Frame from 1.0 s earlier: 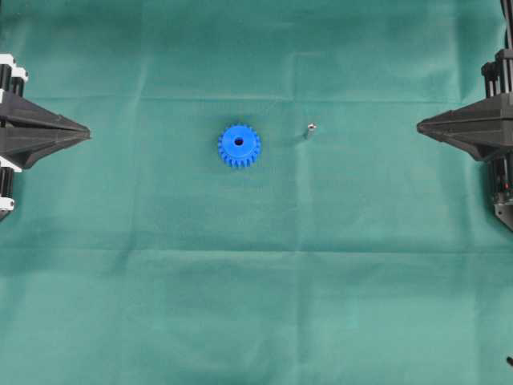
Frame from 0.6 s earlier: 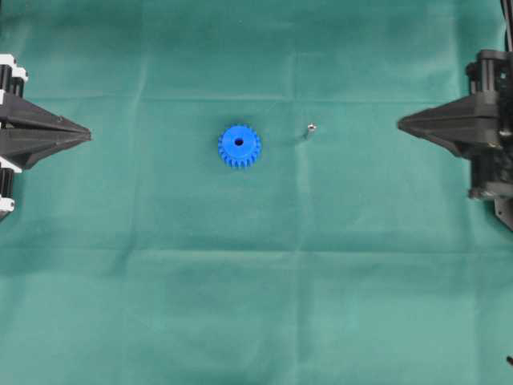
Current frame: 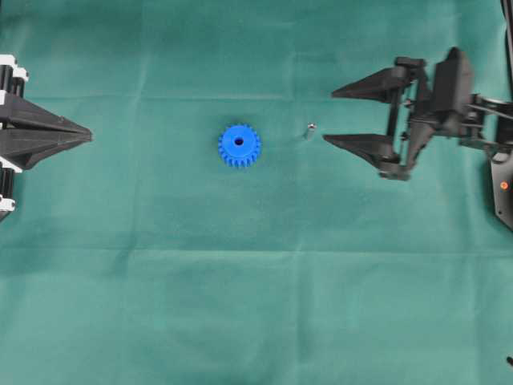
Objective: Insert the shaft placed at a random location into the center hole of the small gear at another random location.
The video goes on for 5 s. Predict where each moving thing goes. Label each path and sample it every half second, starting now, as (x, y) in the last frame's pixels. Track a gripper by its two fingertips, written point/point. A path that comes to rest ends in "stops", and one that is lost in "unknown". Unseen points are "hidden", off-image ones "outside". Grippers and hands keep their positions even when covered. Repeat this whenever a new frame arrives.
small metal shaft: (310, 131) (310, 131) (310, 130) (309, 127) (308, 120) (274, 126) (241, 130) (237, 133) (236, 136) (237, 140) (238, 141)
robot's left gripper: (67, 118)/(67, 124) (70, 121)/(70, 127) (75, 122)/(74, 127) stops
robot's right gripper: (320, 137)/(327, 90) (295, 137)/(306, 96) (302, 123)/(304, 117) (301, 119)/(303, 113) (303, 112)/(304, 105) (262, 123)/(263, 115) (224, 125)/(225, 117) (224, 130)/(225, 123) (222, 133)/(223, 126) (223, 136)/(224, 129) (224, 140)/(225, 133)

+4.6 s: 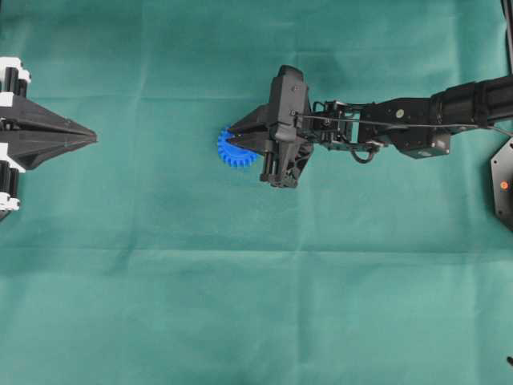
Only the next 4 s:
robot's right gripper: (223, 138)/(224, 131) (224, 140)/(225, 133) (222, 160)/(228, 116) (219, 145)/(224, 102) (230, 145)/(236, 101) (277, 144)/(283, 99) (290, 143)/(295, 98) stops

